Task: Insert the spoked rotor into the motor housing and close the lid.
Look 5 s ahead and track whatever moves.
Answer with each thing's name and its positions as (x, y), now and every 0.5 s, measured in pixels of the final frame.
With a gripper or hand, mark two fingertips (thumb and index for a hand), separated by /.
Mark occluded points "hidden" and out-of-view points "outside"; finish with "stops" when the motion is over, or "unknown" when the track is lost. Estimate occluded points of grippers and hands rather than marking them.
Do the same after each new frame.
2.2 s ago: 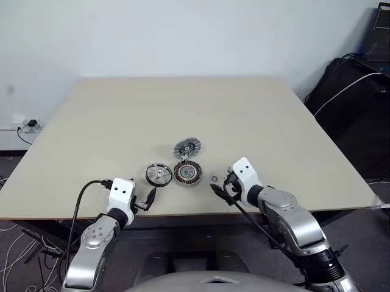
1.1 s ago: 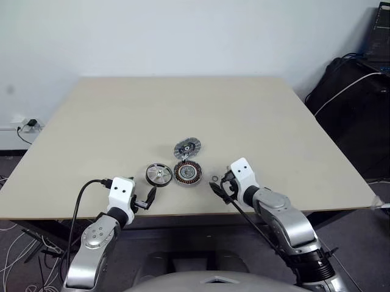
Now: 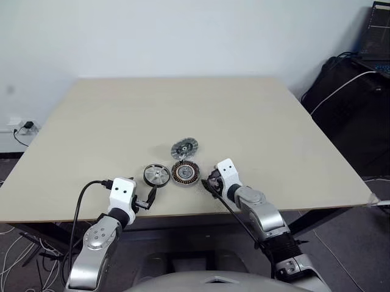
right gripper: (202, 179)/(216, 173) (209, 173)/(213, 171) (187, 165)/(190, 164) (181, 169)/(184, 167) (181, 173)/(185, 170) stops

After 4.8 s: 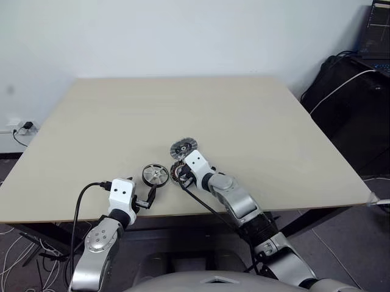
spoked rotor: (156, 175) (156, 175) (156, 175) (156, 175) (157, 175) (142, 170) (177, 146) (196, 163) (190, 165) (187, 169) (187, 169)
left gripper: (156, 184)/(132, 178) (156, 185)/(132, 178) (143, 176)/(121, 182) (155, 167)/(146, 177) (158, 174)/(155, 178) (143, 172)/(142, 176) (177, 150)/(175, 155) (193, 165)/(191, 170) (187, 165)/(187, 170) stops
right gripper: (179, 173)/(184, 170) (179, 173)/(184, 170) (194, 165)/(198, 163) (197, 164)/(200, 162) (198, 164)/(201, 162) (199, 164)/(202, 162) (205, 164)/(209, 162) (223, 174)/(227, 172) stops

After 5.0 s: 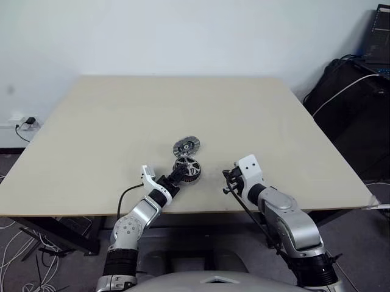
spoked rotor: (187, 169) (186, 170) (186, 170) (186, 170) (186, 170) (186, 170) (186, 170) (185, 170) (188, 168) (198, 164) (194, 168)
motor housing with copper coils: (186, 172) (186, 172) (186, 172) (186, 172) (186, 172) (186, 172) (186, 171) (185, 171) (188, 170) (197, 166) (194, 170)
round grey motor lid: (186, 147) (186, 147) (186, 147) (186, 147) (186, 147) (186, 147) (186, 147) (186, 147) (192, 146) (214, 146) hidden
left gripper: (185, 165)/(185, 170) (181, 167)/(182, 172) (166, 170)/(155, 176) (164, 175)/(155, 181) (163, 180)/(155, 184) (163, 179)/(155, 184) (163, 180)/(155, 184) (163, 181)/(155, 186) (163, 183)/(155, 187) stops
right gripper: (222, 172)/(226, 170) (221, 170)/(225, 169) (218, 170)/(222, 169) (195, 170)/(199, 167) (183, 171)/(187, 167) (188, 178)/(195, 169) (192, 183)/(197, 172) (191, 181)/(193, 169) (192, 178)/(193, 166) (198, 174)/(200, 163) (194, 175)/(199, 164)

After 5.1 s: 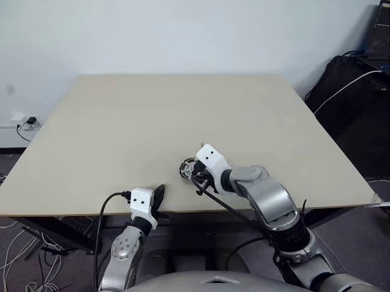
spoked rotor: (193, 170) (194, 170) (194, 170) (194, 170) (196, 170) (197, 171) hidden (198, 171) (197, 171) (200, 172) (202, 175)
motor housing with copper coils: (193, 171) (194, 171) (194, 171) (194, 171) (196, 172) (197, 172) (197, 172) (198, 172) (197, 172) (200, 174) (202, 177)
round grey motor lid: hidden hidden hidden hidden hidden (209, 148) (209, 148) (209, 148) (208, 149) (215, 154) (226, 161)
right gripper: (193, 176)/(199, 165) (183, 169)/(188, 162) (167, 153)/(172, 151) (170, 139)/(174, 137) (170, 146)/(174, 144) (174, 161)/(177, 155) (189, 181)/(190, 169) (201, 190)/(202, 175) (200, 185)/(201, 172) (199, 182)/(201, 170) (194, 184)/(196, 171)
human hand: outside outside (328, 235)/(299, 210) (219, 191)/(209, 182) (215, 167)/(208, 154) (214, 152)/(208, 136) outside outside outside outside outside

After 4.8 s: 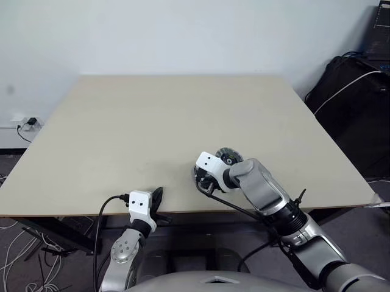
spoked rotor: (206, 175) (196, 177) (192, 176) (191, 175) (192, 175) (193, 175) hidden hidden hidden hidden hidden
motor housing with copper coils: (205, 176) (196, 178) (192, 178) stops
round grey motor lid: (229, 159) (222, 163) hidden hidden hidden (213, 170) (203, 173) (194, 176) stops
right gripper: (199, 182)/(201, 170) (187, 187)/(188, 173) (170, 176)/(177, 166) (161, 159)/(171, 152) (203, 169)/(209, 162) (218, 176)/(222, 169) (207, 176)/(212, 166) (195, 175)/(202, 164) (192, 171)/(201, 162) (187, 180)/(198, 162) (187, 184)/(197, 165)

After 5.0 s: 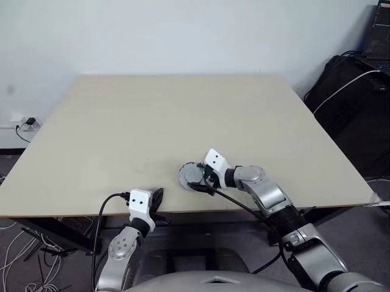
left gripper: (163, 188)/(155, 193) (163, 189)/(155, 193) (163, 189)/(155, 193) (163, 189)/(155, 193) (163, 189)/(155, 194) (163, 178)/(155, 183) (171, 174)/(163, 178) (178, 170)/(171, 172) (185, 167)/(178, 168) (193, 166)/(186, 167) (196, 166)/(188, 167)

